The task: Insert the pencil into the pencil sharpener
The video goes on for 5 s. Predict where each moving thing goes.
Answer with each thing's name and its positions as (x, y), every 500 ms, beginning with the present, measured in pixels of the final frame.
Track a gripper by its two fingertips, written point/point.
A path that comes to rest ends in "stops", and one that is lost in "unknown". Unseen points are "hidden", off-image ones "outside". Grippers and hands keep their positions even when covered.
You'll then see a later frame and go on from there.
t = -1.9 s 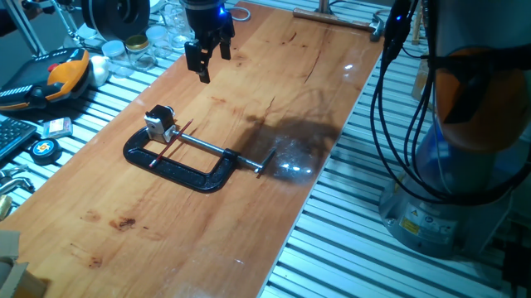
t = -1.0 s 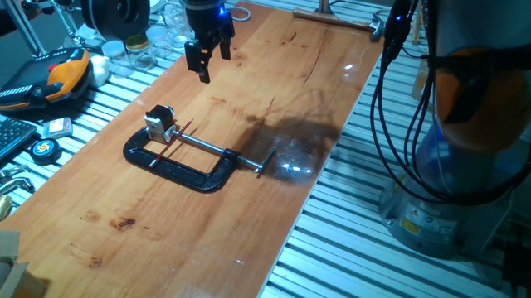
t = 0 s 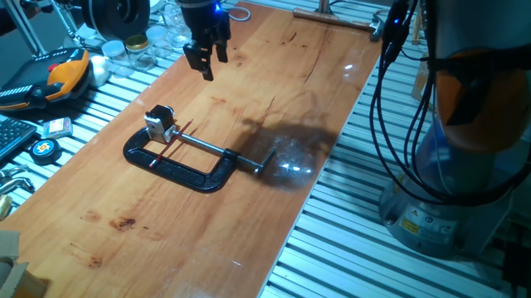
gripper: (209, 76)/(222, 61) (213, 74)/(218, 68) (214, 73)/(214, 73) (210, 84)/(210, 84) (203, 96)/(203, 96) (196, 103)/(196, 103) (191, 108)/(191, 108) stops

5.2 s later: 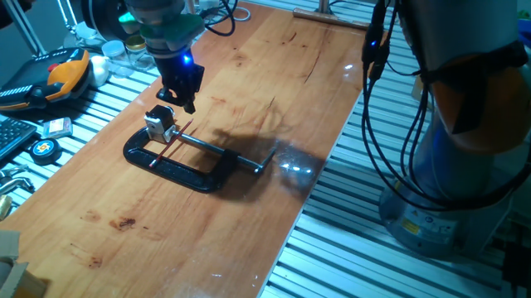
gripper: (189, 108)/(189, 108) (180, 119)/(180, 119) (172, 129)/(172, 129) (166, 135)/(166, 135) (166, 139)/(166, 139) stops

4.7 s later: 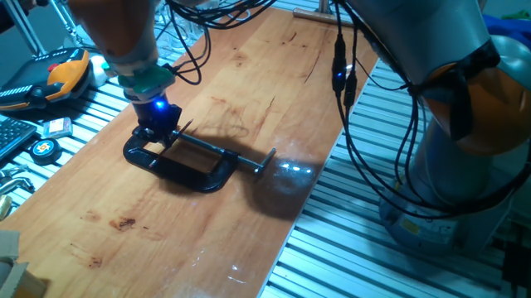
gripper: (165, 143)/(165, 143) (165, 143)/(165, 143) (165, 143)/(165, 143) (165, 142)/(165, 142) (163, 142)/(163, 142) (155, 143)/(168, 138) (151, 141)/(171, 137) (146, 139)/(174, 137) (147, 136)/(174, 138) (152, 136)/(171, 140) (155, 136)/(172, 142)

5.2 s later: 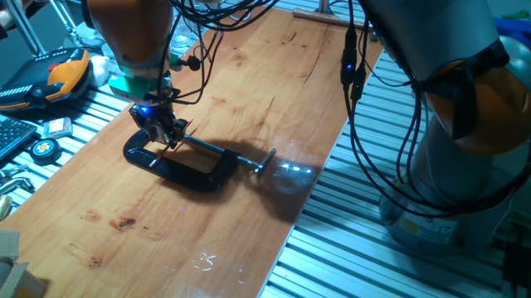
gripper: (154, 136)/(170, 143) (155, 137)/(168, 144) (157, 139)/(166, 144) (158, 141)/(167, 145) (159, 143)/(168, 147) (160, 144)/(169, 149) stops

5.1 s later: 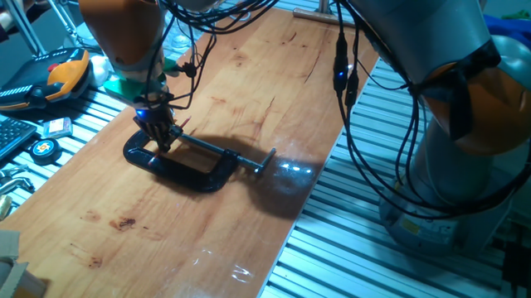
red pencil: (169, 141) (168, 140) (166, 138) (161, 143) (154, 150) (153, 150) (153, 150) (153, 151) (153, 151) (150, 151) (139, 159)
gripper: (162, 146)/(164, 147) (161, 143)/(163, 144) (157, 145)/(160, 146) (152, 150)/(155, 151) (147, 155)/(149, 156) (145, 155)/(147, 156) (145, 155)/(147, 156) (145, 155)/(147, 156) (144, 155)/(147, 156) (142, 157)/(144, 158) (131, 164)/(134, 165)

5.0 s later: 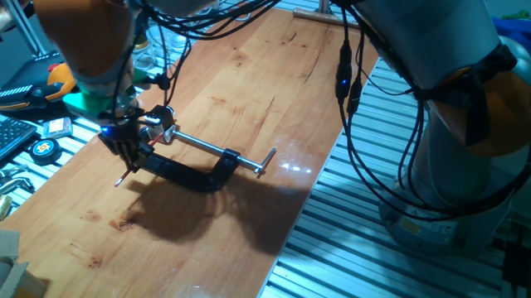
red pencil: (139, 159) (133, 162) (130, 163) (129, 163) (129, 163) (129, 163) (125, 161) (123, 160) stops
gripper: (131, 164)/(134, 165) (123, 167)/(125, 168) (120, 168)/(123, 169) (120, 167)/(122, 168) (120, 167)/(122, 168) (119, 168)/(122, 169) (116, 167)/(118, 168) (114, 165)/(116, 166) stops

